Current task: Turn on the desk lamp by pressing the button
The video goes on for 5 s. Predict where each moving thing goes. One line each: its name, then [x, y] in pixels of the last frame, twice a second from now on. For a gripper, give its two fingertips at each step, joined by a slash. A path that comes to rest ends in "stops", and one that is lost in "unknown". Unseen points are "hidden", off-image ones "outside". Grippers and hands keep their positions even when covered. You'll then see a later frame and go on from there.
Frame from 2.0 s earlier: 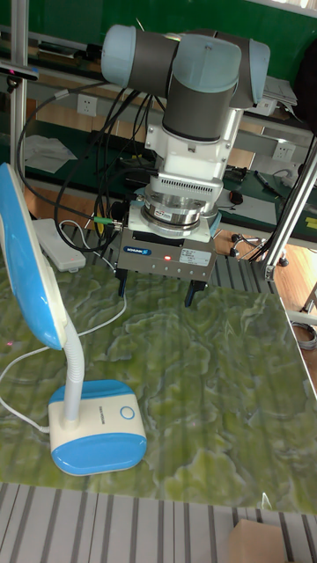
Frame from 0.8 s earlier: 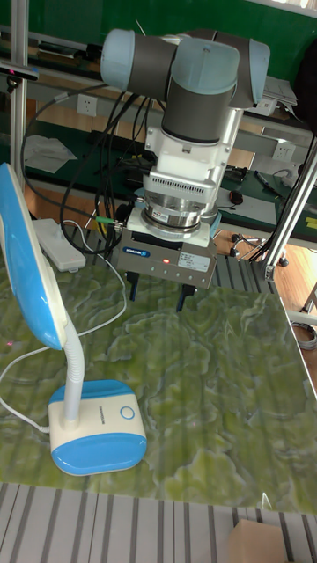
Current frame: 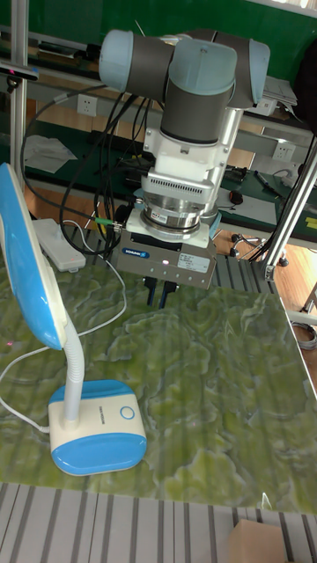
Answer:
two-finger robot gripper: [150, 305]/[161, 308] [149, 305]/[160, 308] [149, 306]/[159, 308] [149, 307]/[157, 308] [149, 307]/[156, 308] [148, 307]/[155, 308] [149, 307]/[156, 308] [150, 307]/[158, 308] [152, 307]/[159, 308] stops

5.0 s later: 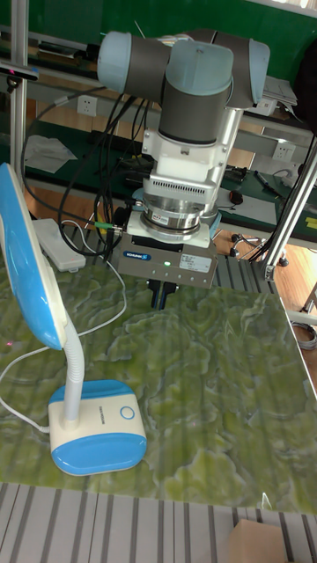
two-finger robot gripper: [154, 307]/[161, 309] [154, 307]/[162, 309] [155, 307]/[162, 308] [155, 306]/[162, 308] [154, 306]/[160, 307] [151, 306]/[159, 307] [151, 305]/[158, 306] [155, 301]/[162, 302] [156, 299]/[164, 300] [155, 301]/[162, 302] [149, 301]/[156, 302]

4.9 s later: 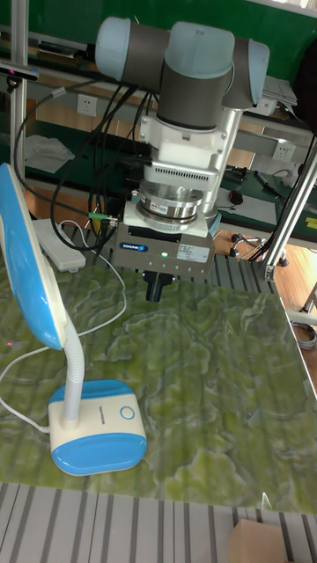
two-finger robot gripper: [149, 300]/[156, 301] [148, 303]/[156, 304] [148, 306]/[155, 307] [148, 314]/[156, 316] [157, 317]/[165, 318] [163, 318]/[170, 319] [156, 314]/[163, 315] [156, 314]/[163, 315] [162, 314]/[169, 314] [167, 314]/[174, 315] [167, 314]/[174, 315]

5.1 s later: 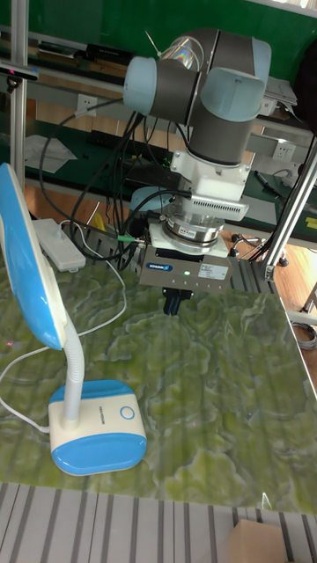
two-finger robot gripper: [167, 314]/[174, 315] [168, 315]/[176, 315] [172, 326]/[180, 327] [177, 340]/[185, 341] [167, 353]/[175, 355] [160, 362]/[167, 363] [157, 367]/[164, 368] [158, 369]/[165, 371] [155, 366]/[162, 368] [152, 363]/[159, 365] [151, 364]/[158, 366]

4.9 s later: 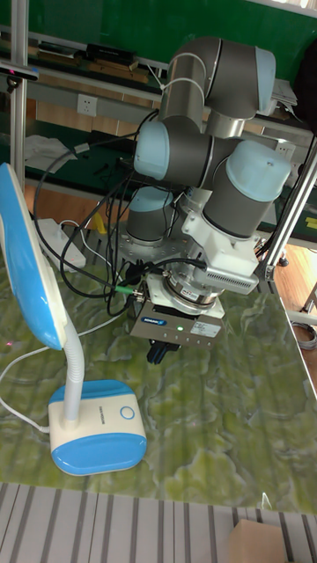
blue and white desk lamp: [69, 361] [69, 361] [69, 361] [69, 362] [68, 362] [64, 365] [63, 366] [68, 362] stops
two-finger robot gripper: [150, 362]/[157, 364] [153, 372]/[160, 374] [155, 382]/[162, 383] [147, 395]/[154, 396] [136, 408]/[143, 410] [132, 411]/[139, 412] [134, 411]/[141, 412] [142, 407]/[149, 408] [143, 405]/[153, 407] [138, 404]/[157, 409] [132, 403]/[162, 410]

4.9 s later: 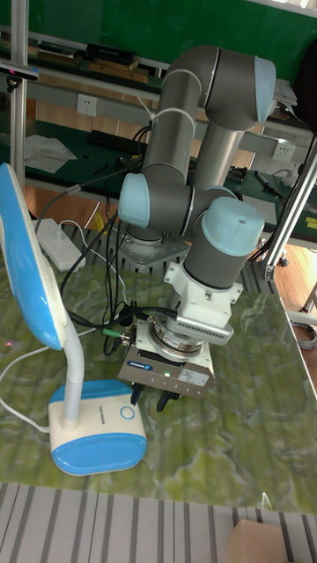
two-finger robot gripper: [133, 404]/[159, 411] [129, 401]/[172, 408] [124, 398]/[185, 406] [126, 401]/[187, 409] [128, 406]/[189, 413] [130, 411]/[192, 416] [130, 411]/[191, 416] [129, 411]/[191, 416] [132, 410]/[189, 413] [135, 409]/[186, 410] [137, 408]/[185, 408]

